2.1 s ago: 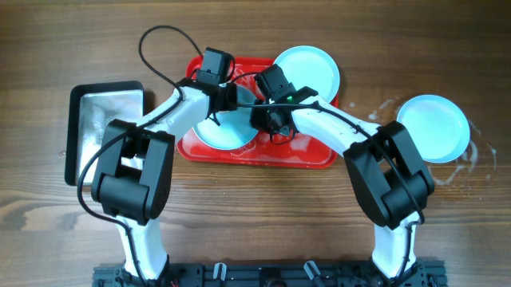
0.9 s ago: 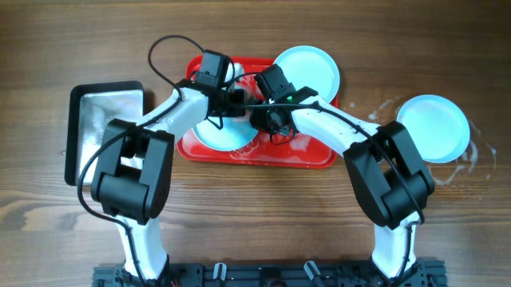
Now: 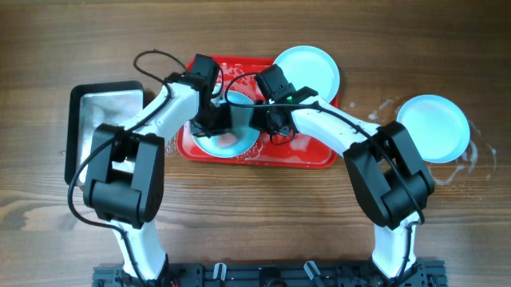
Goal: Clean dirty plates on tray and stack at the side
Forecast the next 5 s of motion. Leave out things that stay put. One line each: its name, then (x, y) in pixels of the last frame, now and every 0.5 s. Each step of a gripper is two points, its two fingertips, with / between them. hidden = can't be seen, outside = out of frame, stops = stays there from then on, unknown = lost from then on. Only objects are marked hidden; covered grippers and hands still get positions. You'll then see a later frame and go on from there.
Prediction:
light blue plate: (226, 124) (225, 121) (231, 105) (294, 84) (388, 90) (424, 123) (435, 135) stops
pale turquoise plate: (305, 79) (305, 79) (305, 79) (305, 79) (305, 79) (305, 79) (305, 79) (305, 79) (302, 81) (295, 88) (288, 94)
pink sponge: (224, 135) (221, 120) (190, 104) (180, 98) (193, 97) (202, 96) stops
robot's left gripper: (223, 134)/(223, 134) (232, 129)/(232, 129) (184, 92)/(184, 92) (171, 93)/(171, 92) (200, 87)/(200, 87) stops
robot's right gripper: (259, 124)/(259, 124) (258, 124)/(258, 124) (259, 122)/(260, 122) (320, 89)/(321, 89) (447, 119)/(447, 119) (473, 159)/(473, 160) (456, 131)/(470, 159) (364, 59)/(393, 78) (331, 89)/(347, 100) (318, 102)/(330, 109) (318, 110)/(318, 111)

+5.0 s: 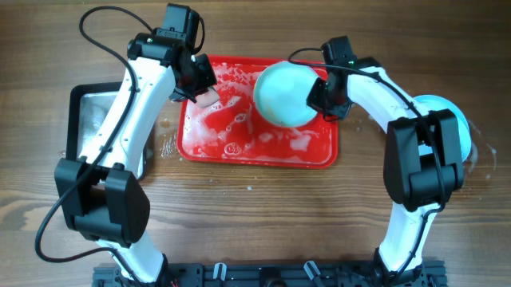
pale turquoise plate: (288, 94) (263, 114) (260, 117) (260, 117) (259, 120) (250, 105) (245, 108) (240, 111) (246, 102) (244, 110) (241, 105)
pink sponge: (205, 96) (205, 97) (205, 97) (205, 97) (205, 98) (212, 96) (215, 107) (218, 119) (239, 96) (232, 116) (223, 104)
robot's left gripper: (202, 87)/(202, 87) (202, 88)/(202, 88) (202, 88)/(202, 88) (202, 89)/(202, 88) (202, 88)/(202, 88) (210, 87)/(210, 87) (234, 102)/(234, 102) (216, 115)/(216, 115) (248, 80)/(248, 80) (232, 123)/(232, 123) (216, 92)/(216, 92)
robot's right gripper: (318, 110)/(318, 111) (285, 131)/(293, 134) (280, 100)/(304, 95) (283, 108)/(300, 102) (292, 116)/(293, 116) (282, 115)/(282, 115) (279, 114)/(280, 115) (272, 117)/(273, 117) (277, 114)/(277, 115) (277, 116)/(277, 116) (272, 115)/(272, 116)

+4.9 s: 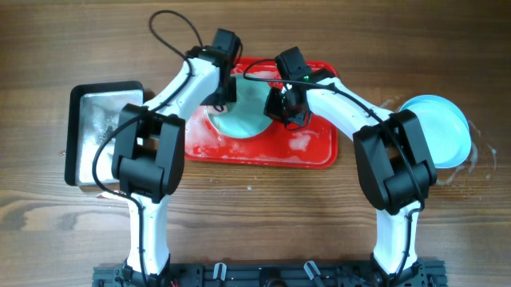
pink sponge: (219, 106) (241, 96) (249, 99) (224, 104) (222, 127) (247, 105) (233, 102) (233, 103) (261, 92) (232, 101) (234, 120)
robot's left gripper: (216, 101)/(216, 101) (242, 78)/(242, 78) (258, 101)/(258, 101) (221, 88)/(221, 89) (218, 133)/(218, 133) (262, 100)/(262, 100) (223, 93)/(223, 93) (224, 128)/(224, 128) (269, 97)/(269, 97) (220, 95)/(220, 95) (233, 128)/(233, 128)

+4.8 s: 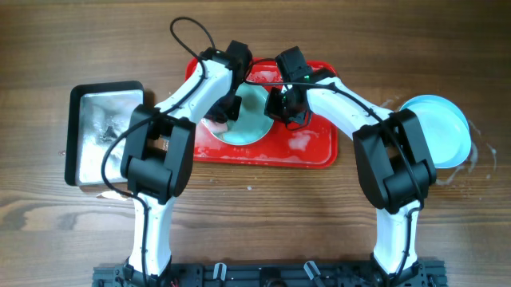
pale turquoise plate: (240, 113) (241, 110) (240, 111) (240, 111) (243, 110) (243, 110) (236, 116) (236, 114) (245, 103) (280, 92) (362, 97)
pink sponge: (216, 123) (260, 115) (233, 113) (228, 118) (251, 116) (243, 104) (215, 120) (200, 110) (193, 93) (206, 103) (210, 101)
robot's left gripper: (215, 121)/(215, 121) (266, 111)/(266, 111) (237, 89)/(237, 89) (218, 125)/(218, 125) (269, 109)/(269, 109) (230, 91)/(230, 91) (203, 124)/(203, 124) (185, 121)/(185, 121) (191, 95)/(191, 95) (204, 94)/(204, 94) (206, 93)/(206, 93)
robot's right gripper: (272, 116)/(273, 116) (274, 116)/(274, 116) (274, 115)/(274, 115) (273, 116)/(273, 116) (275, 115)/(276, 115) (276, 114)/(276, 115) (268, 119)/(268, 119) (270, 118)/(270, 118) (273, 116)/(273, 116) (309, 102)/(309, 102) (395, 117)/(395, 117)

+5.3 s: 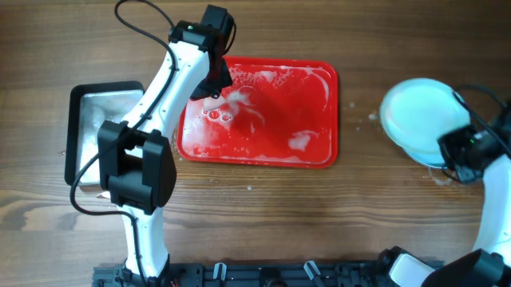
pale turquoise plate: (424, 116) (444, 133) (434, 127) stops
pink sponge: (212, 100) (218, 100) (219, 100) (216, 104) (196, 114) (157, 127) (118, 140) stops
robot's left gripper: (209, 92)/(209, 92) (214, 92)/(215, 92) (216, 92)/(216, 92) (216, 92)/(216, 92) (171, 106)/(171, 106) (112, 124)/(120, 119) (85, 127)/(121, 103) (69, 82)/(113, 50) stops
robot's right gripper: (442, 150)/(442, 150) (458, 166)/(459, 170) (454, 164)/(460, 183) (419, 163)/(423, 168) (342, 130)/(352, 133) (335, 135)/(344, 138) (344, 125)/(369, 131) (388, 77)/(432, 85) (434, 98)/(482, 118) (404, 81)/(460, 86) (352, 143)/(398, 133)

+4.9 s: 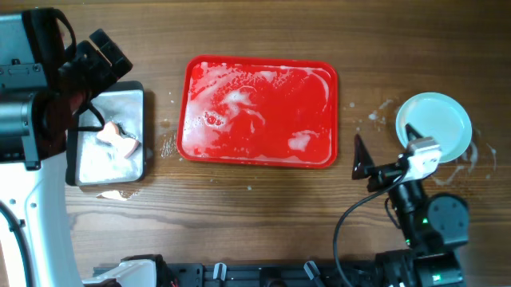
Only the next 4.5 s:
robot's left gripper: (72, 82)/(116, 50) (72, 82)/(116, 50) (72, 82)/(116, 50) (72, 82)/(116, 50) (76, 92)/(119, 64) (109, 141)/(152, 135) (124, 152)/(165, 148) stops
robot's right gripper: (357, 135)/(404, 125) (347, 151)/(390, 142) stops

